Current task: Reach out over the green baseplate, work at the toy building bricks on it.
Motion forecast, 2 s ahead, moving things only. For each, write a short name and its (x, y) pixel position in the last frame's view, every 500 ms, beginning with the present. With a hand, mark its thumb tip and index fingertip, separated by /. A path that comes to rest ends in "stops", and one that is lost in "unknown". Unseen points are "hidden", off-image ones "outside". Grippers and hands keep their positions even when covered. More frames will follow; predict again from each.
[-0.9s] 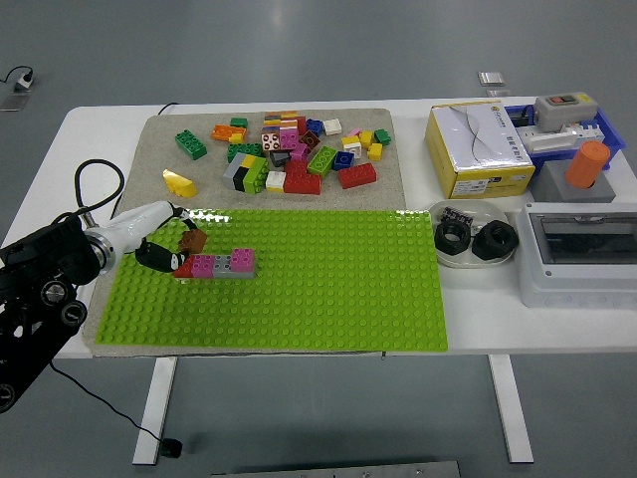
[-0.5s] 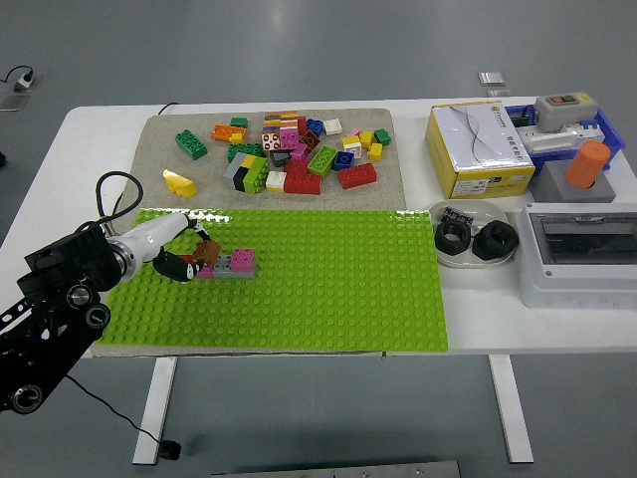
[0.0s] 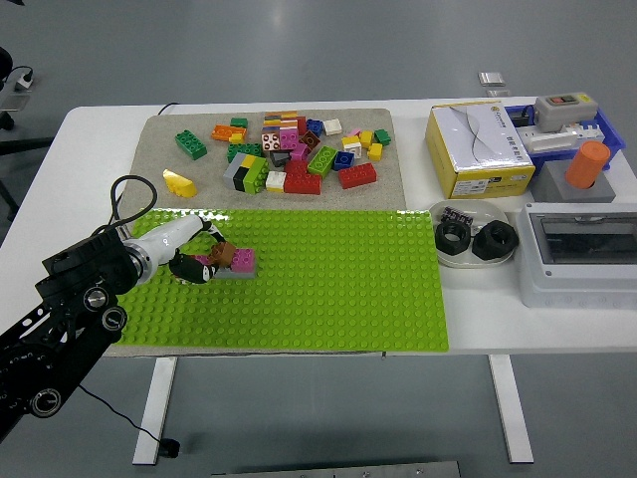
brown toy brick: (222, 254) (224, 256) (200, 247) (204, 260) (206, 258)
white and black robot hand: (215, 268)/(224, 242) (218, 270)/(225, 243) (196, 260)/(203, 233) (196, 270)/(205, 247) (199, 269)/(208, 245)

